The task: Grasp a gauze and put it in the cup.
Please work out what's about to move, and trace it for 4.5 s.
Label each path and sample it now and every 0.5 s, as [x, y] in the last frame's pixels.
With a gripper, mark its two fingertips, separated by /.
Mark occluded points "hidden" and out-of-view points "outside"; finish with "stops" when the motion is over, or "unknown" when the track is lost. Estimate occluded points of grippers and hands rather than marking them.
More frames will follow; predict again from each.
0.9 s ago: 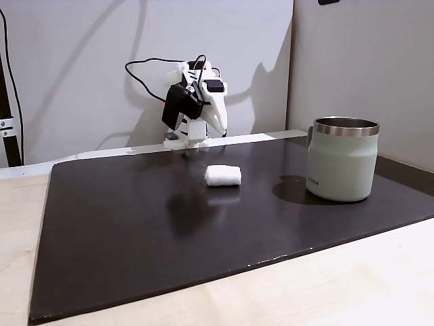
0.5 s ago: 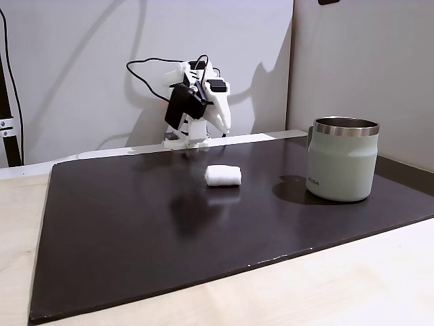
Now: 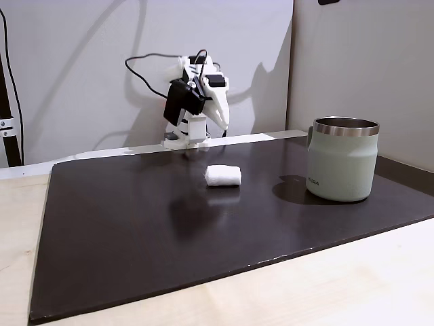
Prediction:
white gauze roll: [223, 175] [223, 175] [223, 175] [223, 175] [222, 170] [248, 139] [274, 108] [296, 99] [316, 105] [335, 111]
white robot gripper: [227, 127]/[224, 130] [237, 115]/[231, 126] [220, 156]/[217, 151] [224, 183]/[221, 171] [224, 180]/[221, 174] [253, 149]/[248, 145] [282, 118]/[274, 117] [308, 106]/[296, 107] [331, 109]/[314, 109] [355, 111]/[333, 112]

